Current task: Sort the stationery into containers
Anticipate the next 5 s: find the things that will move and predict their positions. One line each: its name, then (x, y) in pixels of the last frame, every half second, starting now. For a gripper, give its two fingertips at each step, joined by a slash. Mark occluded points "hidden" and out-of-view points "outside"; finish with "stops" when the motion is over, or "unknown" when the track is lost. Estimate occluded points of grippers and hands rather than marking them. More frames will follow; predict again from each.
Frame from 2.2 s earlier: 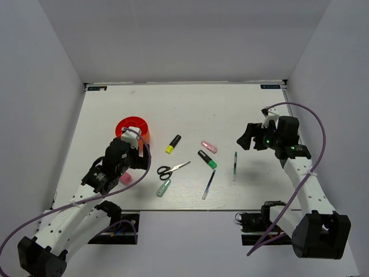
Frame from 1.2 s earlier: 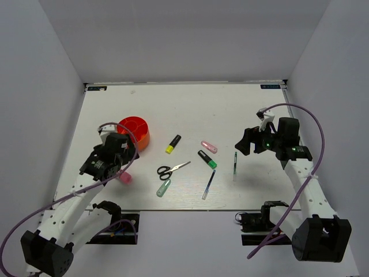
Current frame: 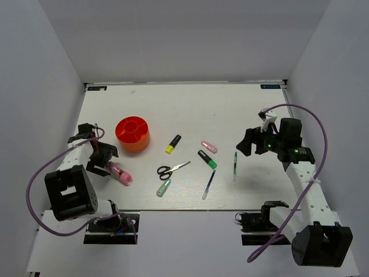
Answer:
clear tube with pink cap: (120, 174) (120, 174) (121, 173) (121, 160) (117, 136) (112, 120) hidden hidden hidden hidden hidden
robot's left gripper: (109, 173)/(116, 158) (110, 175)/(117, 161) (113, 174)/(118, 164) (113, 161)/(119, 152) (105, 129)/(116, 123) (103, 102)/(115, 98) (111, 106)/(122, 103) (113, 111)/(124, 108) (113, 115)/(124, 112) (112, 120)/(125, 115) (114, 123)/(123, 120)
robot's right gripper: (237, 146)/(252, 141) (238, 145)/(253, 141) (238, 145)/(253, 140) (244, 143)/(248, 142) (243, 143)/(243, 143) (241, 145)/(241, 145) (235, 147)/(235, 147) (234, 149)/(234, 149) stops

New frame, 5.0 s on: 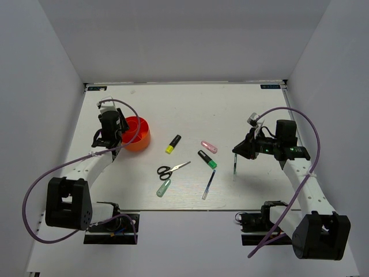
robot's left gripper: (114, 123)/(123, 120) (115, 124)/(123, 122) (123, 128)/(123, 128) (126, 131)/(128, 131) (108, 96)/(126, 91) (109, 110)/(126, 105) (112, 117)/(128, 111) (114, 119)/(125, 115) (111, 119)/(122, 116) stops

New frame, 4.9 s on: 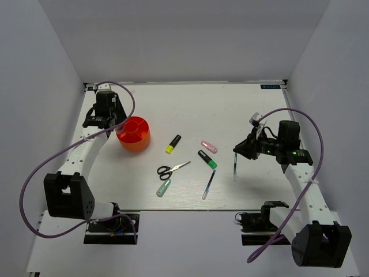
clear tube with pink cap: (119, 125) (122, 122) (128, 120) hidden hidden hidden hidden (131, 125) stops
robot's left gripper: (111, 119)/(122, 115) (108, 114)/(119, 111) (119, 110)/(131, 108) (123, 120)/(135, 118) (125, 126)/(136, 124) (121, 118)/(135, 116) (157, 128)/(171, 132) (176, 134)/(184, 138) (174, 133)/(183, 137) (172, 136)/(180, 139) (173, 139)/(179, 142)

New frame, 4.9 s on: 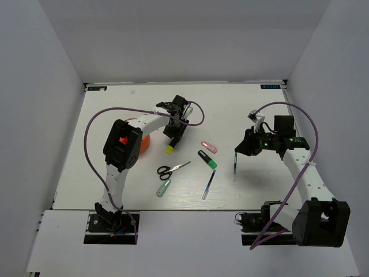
yellow and black highlighter: (173, 144) (173, 144) (168, 142) (143, 131) (115, 131) (115, 130) (117, 130) (119, 132) (120, 133) (121, 132) hidden
robot's left gripper: (172, 138)/(179, 141) (174, 139)/(178, 141) (174, 136)/(178, 137) (141, 119)/(147, 119) (107, 120)/(112, 118) (107, 120)/(112, 118) (109, 119)/(113, 117) (111, 124)/(115, 122) (112, 126)/(118, 123) (110, 127)/(119, 124) (131, 134)/(141, 133)
robot's right gripper: (235, 149)/(237, 148) (235, 149)/(237, 148) (233, 151)/(240, 146) (234, 150)/(234, 150) (231, 152)/(232, 152) (230, 154)/(231, 153) (230, 154)/(231, 152) (229, 154)/(231, 152) (229, 154)/(231, 151) (229, 154)/(231, 151) (232, 152)/(232, 152)

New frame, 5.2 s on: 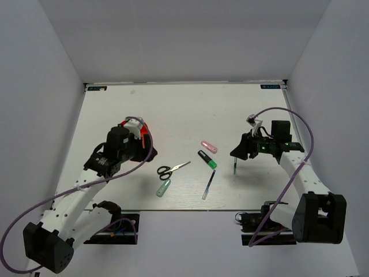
green and black highlighter: (207, 159) (207, 159) (207, 159) (207, 159) (207, 159) (206, 159) (203, 158) (199, 157) stops
robot's left gripper: (144, 150)/(156, 152) (149, 163)/(158, 167) (147, 163)/(158, 167) (145, 162)/(157, 166) (144, 161)/(156, 166) (144, 161)/(156, 166) (147, 161)/(160, 164) (169, 155)/(180, 154) (178, 147)/(187, 144) (183, 151)/(190, 146) (187, 151)/(193, 147)
robot's right gripper: (230, 153)/(236, 150) (233, 152)/(234, 152) (215, 158)/(220, 152) (207, 161)/(213, 153) (206, 163)/(211, 155) (206, 162)/(209, 157) (203, 163)/(205, 160) (199, 159)/(200, 155) stops

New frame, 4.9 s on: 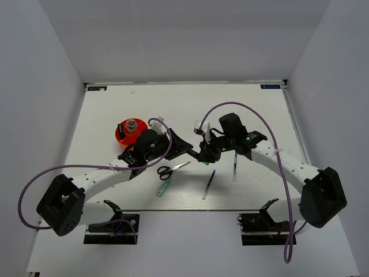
green and black highlighter: (198, 157) (197, 156) (197, 156) (183, 150) (160, 137) hidden (114, 133) (116, 130) (117, 128) (118, 130) (119, 132)
robot's left gripper: (186, 150)/(192, 146) (190, 153)/(194, 150) (193, 153)/(194, 152) (186, 148)/(188, 148) (135, 129)/(138, 128) (108, 131)/(110, 130) (108, 128)/(110, 127) (110, 124)/(112, 123) (111, 124)/(113, 123) (112, 126)/(114, 125) (110, 130)/(120, 126)
robot's right gripper: (198, 159)/(199, 155) (197, 158)/(199, 154) (198, 159)/(199, 155) (197, 164)/(202, 149) (211, 156)/(211, 156) (215, 155)/(215, 155) (215, 154)/(215, 154) (215, 155)/(215, 154) (215, 154)/(216, 153) (214, 156)/(217, 152) (215, 155)/(218, 151)

